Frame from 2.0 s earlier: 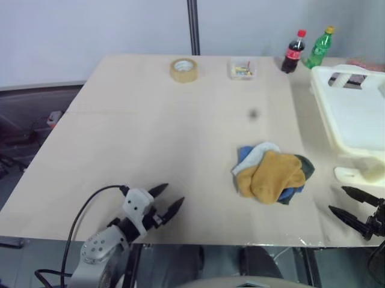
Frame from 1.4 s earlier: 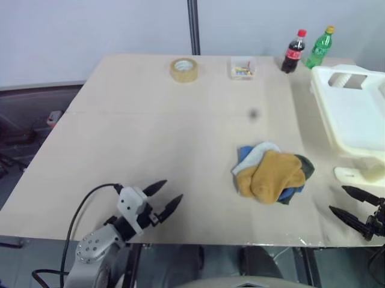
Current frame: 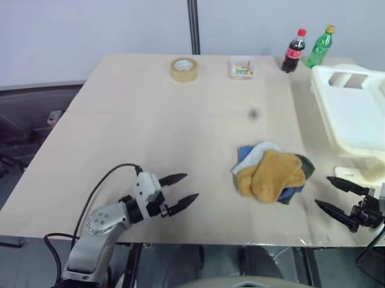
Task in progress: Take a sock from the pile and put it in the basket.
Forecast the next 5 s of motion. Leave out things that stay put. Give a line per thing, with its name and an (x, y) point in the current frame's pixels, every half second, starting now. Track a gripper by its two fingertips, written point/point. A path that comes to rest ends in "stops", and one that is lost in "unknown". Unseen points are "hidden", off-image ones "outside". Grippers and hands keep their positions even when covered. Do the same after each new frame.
mustard yellow sock: (274, 175) (274, 175) (274, 175) (274, 175) (274, 175) (274, 175) (274, 175) (273, 174) (273, 172) (255, 161) (194, 154)
left gripper: (188, 174)/(199, 193) (188, 175)/(198, 195) (188, 176)/(197, 197) (186, 176)/(194, 197) (180, 177)/(189, 199) (180, 178)/(189, 199) (182, 180)/(191, 203) (183, 182)/(191, 204) (183, 185)/(191, 210) (185, 184)/(192, 208) (179, 188)/(188, 212)
right gripper: (326, 177)/(315, 200) (325, 179)/(314, 201) (325, 180)/(313, 203) (315, 175)/(304, 202) (276, 177)/(269, 200) (266, 189)/(266, 192) (266, 187)/(265, 194) (267, 179)/(263, 206) (263, 187)/(262, 196) (247, 161)/(245, 167) (187, 158)/(184, 163)

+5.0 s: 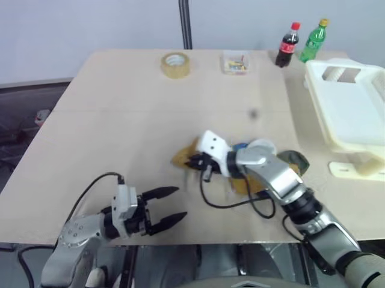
mustard yellow sock: (194, 154) (187, 158) (185, 162) (188, 169) (170, 185) stops
mustard yellow sock: (265, 178) (260, 175) (259, 175) (259, 175) (259, 175) (259, 176) (260, 177) (260, 176) (250, 159) (192, 146) (178, 148)
left gripper: (179, 188)/(188, 212) (176, 189)/(186, 213) (176, 186)/(185, 211) (174, 187)/(184, 211) (174, 190)/(183, 214) (174, 184)/(183, 209) (176, 182)/(184, 207) (177, 184)/(185, 207) (177, 184)/(186, 207) (171, 181)/(180, 204) (151, 171)/(163, 191)
right gripper: (187, 158)/(184, 163) (209, 130)/(202, 143) (213, 143)/(206, 152) (215, 164)/(214, 166) (199, 186)/(197, 188) (229, 163)/(224, 176) (238, 169)/(234, 185) (241, 176)/(239, 181) (233, 151)/(231, 155) (173, 137)/(171, 140) (180, 126)/(175, 141)

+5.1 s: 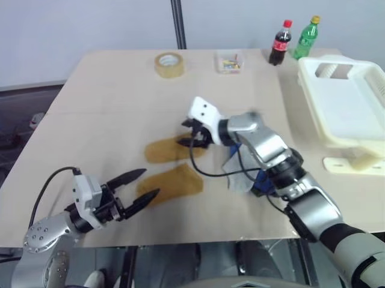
mustard yellow sock: (172, 185) (172, 185) (172, 185) (172, 185) (173, 186) (174, 188) (173, 189) (173, 189) (174, 187) (185, 178) (190, 172)
mustard yellow sock: (176, 148) (175, 148) (174, 148) (174, 147) (173, 145) (176, 160) (174, 176) (168, 183) (170, 185) (184, 176) (190, 171)
left gripper: (147, 169)/(160, 189) (134, 149)/(149, 162) (136, 145)/(151, 156) (141, 149)/(151, 155) (147, 154)/(150, 155) (148, 174)/(150, 175) (144, 192)/(146, 193) (139, 201)/(141, 202) (142, 204)/(144, 206) (157, 192)/(160, 193) (163, 183)/(165, 185)
right gripper: (181, 124)/(176, 142) (215, 136)/(206, 149) (207, 142)/(197, 155) (200, 147)/(195, 154) (199, 146)/(197, 148) (206, 157)/(204, 159) (207, 170)/(204, 173) (199, 177)/(197, 179) (199, 175)/(195, 182) (212, 154)/(201, 176) (214, 156)/(205, 170)

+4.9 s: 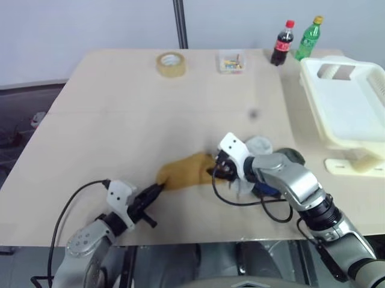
mustard yellow sock: (190, 172) (191, 171) (192, 169) (192, 169) (192, 168) (193, 167) (195, 165) (200, 162) (211, 159) (217, 159) (217, 159)
mustard yellow sock: (189, 171) (191, 169) (191, 168) (191, 167) (191, 167) (192, 166) (194, 164) (200, 161) (210, 158) (216, 157) (217, 158)
left gripper: (162, 184)/(165, 185) (163, 182)/(166, 183) (164, 181)/(166, 182) (167, 176)/(169, 177) (171, 171)/(173, 173) (178, 167)/(179, 169) (186, 164)/(187, 166) (194, 159)/(195, 161) (203, 154)/(204, 156) (211, 152)/(212, 154) (218, 155)/(219, 157)
right gripper: (215, 158)/(206, 170) (206, 148)/(198, 170) (194, 148)/(186, 176) (196, 148)/(187, 175) (198, 148)/(189, 174) (198, 148)/(190, 174) (197, 148)/(190, 174) (205, 147)/(197, 174) (223, 148)/(211, 171) (229, 150)/(218, 169) (220, 151)/(214, 160)

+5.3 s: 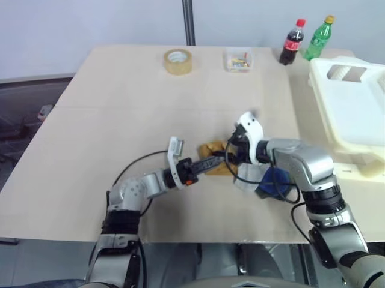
mustard yellow sock: (218, 159) (219, 160) (218, 161) (216, 161) (212, 150) (233, 140) (291, 121) (352, 109) (365, 115) stops
mustard yellow sock: (217, 158) (218, 159) (217, 161) (215, 161) (211, 149) (233, 139) (290, 120) (351, 108) (365, 114) stops
left gripper: (223, 157)/(224, 159) (216, 163)/(218, 165) (207, 165)/(209, 167) (196, 159)/(204, 170) (193, 152)/(203, 168) (200, 140)/(211, 159) (215, 124)/(227, 145) (225, 121)/(237, 143) (225, 127)/(236, 149) (204, 146)/(217, 165) (169, 172)/(186, 186)
right gripper: (214, 152)/(212, 154) (218, 158)/(216, 160) (218, 161)/(216, 163) (215, 161)/(213, 163) (211, 149)/(210, 151) (233, 139)/(232, 141) (291, 120)/(289, 122) (351, 106)/(350, 108) (365, 97)/(366, 103) (345, 121)/(343, 135) (312, 176)/(300, 198)

